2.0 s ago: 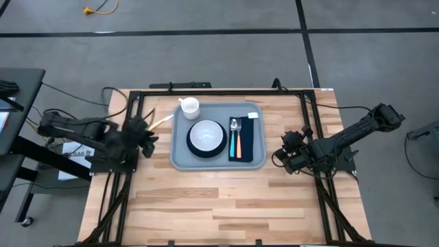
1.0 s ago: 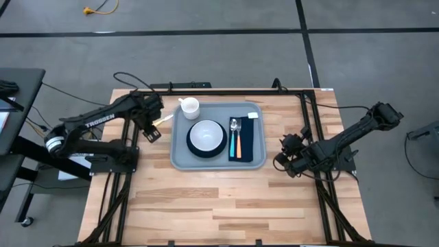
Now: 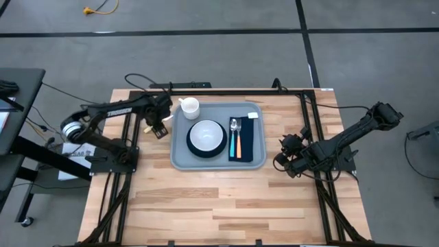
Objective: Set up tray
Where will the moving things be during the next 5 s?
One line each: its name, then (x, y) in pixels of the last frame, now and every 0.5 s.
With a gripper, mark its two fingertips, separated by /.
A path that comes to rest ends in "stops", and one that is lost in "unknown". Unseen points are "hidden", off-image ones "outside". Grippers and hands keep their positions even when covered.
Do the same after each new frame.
robot's left gripper: (156, 123)/(158, 128) (155, 124)/(157, 128) (154, 122)/(157, 126) (153, 121)/(155, 125) (153, 120)/(156, 125) (151, 121)/(155, 128) (152, 121)/(156, 128) (152, 121)/(156, 128) (152, 121)/(156, 128) (154, 125)/(155, 126) (149, 121)/(150, 123)

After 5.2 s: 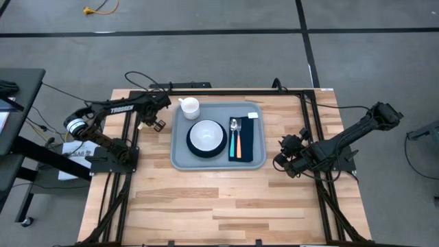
yellow-handled knife: (154, 116) (150, 106) (167, 85) (202, 101) (230, 130) (247, 147) (246, 151) (246, 149) (247, 149) stops
robot's left gripper: (146, 120)/(147, 121) (140, 109)/(141, 111) (152, 92)/(154, 94) (189, 106)/(191, 108) (226, 130)/(227, 132) (239, 150)/(239, 153) (239, 154)/(239, 157) (240, 153)/(240, 156) stops
robot's right gripper: (279, 141)/(282, 137) (279, 141)/(282, 137) (273, 143)/(276, 140) (262, 142)/(264, 139) (252, 146)/(254, 142) (245, 155)/(246, 149) (246, 156)/(247, 147) (242, 159)/(242, 146) (241, 154)/(241, 142) (240, 151)/(240, 147) (240, 150)/(240, 149)

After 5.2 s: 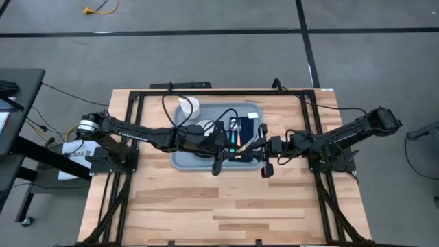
yellow-handled knife: (247, 145) (246, 145) (239, 115) (246, 105) (245, 120) (244, 133) (245, 138) stops
robot's left gripper: (241, 149)/(241, 154) (236, 143)/(237, 154) (188, 123)/(193, 133) (168, 116)/(172, 126) (158, 128)/(160, 138) (155, 132)/(155, 142) stops
robot's right gripper: (240, 150)/(240, 149) (240, 149)/(240, 148) (236, 122)/(237, 121) (245, 111)/(245, 111) (249, 114)/(250, 114) (242, 138)/(243, 138) (244, 144)/(245, 144) (246, 143)/(247, 144) (243, 144)/(244, 144) stops

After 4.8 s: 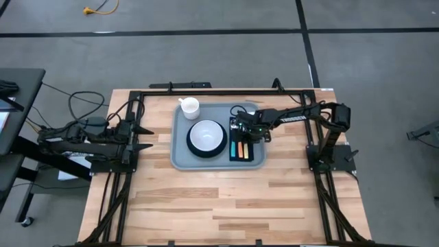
robot's left gripper: (155, 134)/(154, 144) (155, 132)/(155, 143) (167, 133)/(166, 141) (171, 139)/(170, 148) (170, 144)/(169, 153) stops
robot's right gripper: (244, 143)/(246, 143) (240, 144)/(247, 144) (236, 131)/(241, 130) (239, 149)/(233, 140) (265, 143)/(262, 135) (264, 153)/(263, 146) (264, 155)/(262, 147) (275, 151)/(274, 143) stops

